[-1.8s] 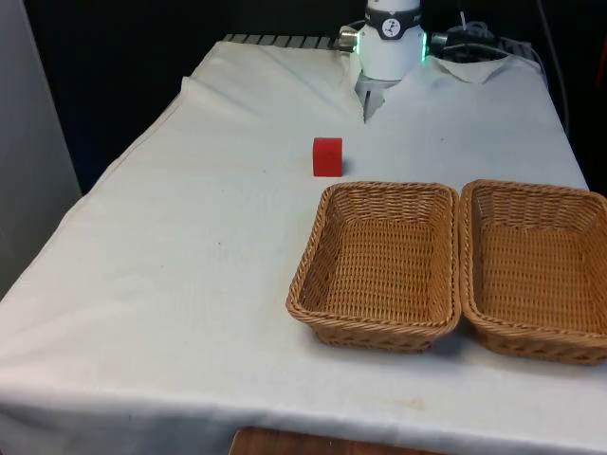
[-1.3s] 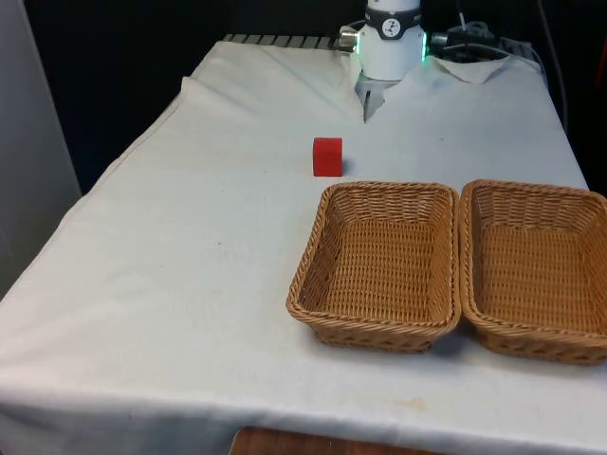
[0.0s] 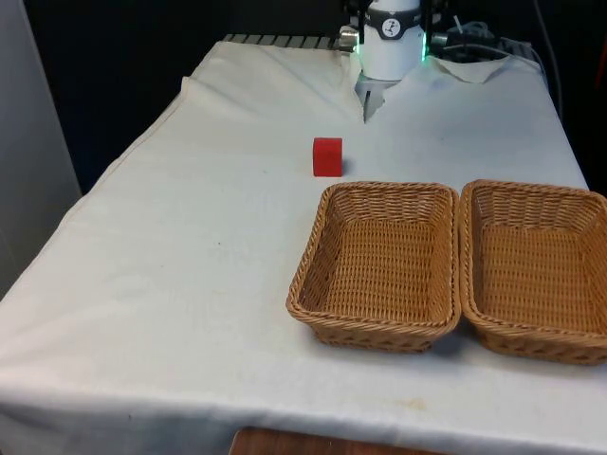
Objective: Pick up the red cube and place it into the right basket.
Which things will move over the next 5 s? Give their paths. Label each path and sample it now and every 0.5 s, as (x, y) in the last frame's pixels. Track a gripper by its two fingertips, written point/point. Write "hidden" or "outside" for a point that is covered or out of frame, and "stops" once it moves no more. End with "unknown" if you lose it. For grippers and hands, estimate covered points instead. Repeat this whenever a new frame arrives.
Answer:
red cube: (327, 157) (327, 157) (327, 157) (327, 157) (327, 157) (327, 157) (327, 157) (326, 152) (325, 146) (328, 132) (331, 117)
black gripper: (361, 44)/(428, 45) (339, 64)/(402, 60) (323, 84)/(382, 82) (315, 104)/(372, 105) (312, 118)/(368, 121) (306, 135)/(361, 140) (297, 149)/(351, 156) (302, 147)/(347, 153) (306, 145)/(343, 150) (309, 133)/(345, 137) (312, 118)/(349, 120)

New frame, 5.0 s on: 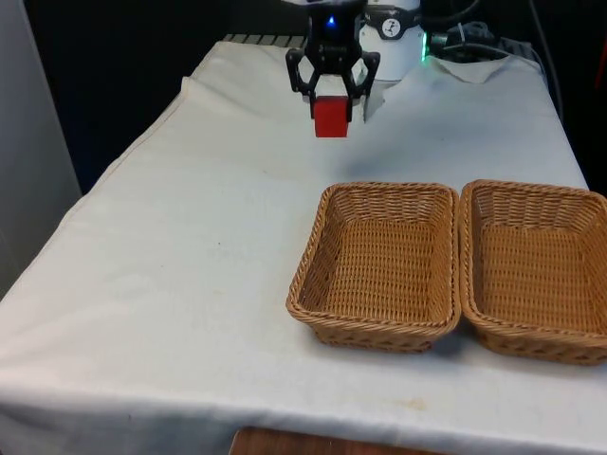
red cube: (331, 117) (327, 129) (325, 143) (333, 162) (344, 188) (356, 213) (365, 241) (364, 263) (361, 269) stops
black gripper: (312, 118)/(349, 120) (307, 130)/(346, 134) (304, 143)/(345, 149) (311, 162)/(354, 168) (322, 188)/(366, 194) (332, 214)/(378, 220) (341, 242)/(388, 247) (336, 249)/(400, 255) (337, 235)/(414, 241) (344, 207)/(422, 212) (349, 173)/(426, 176)

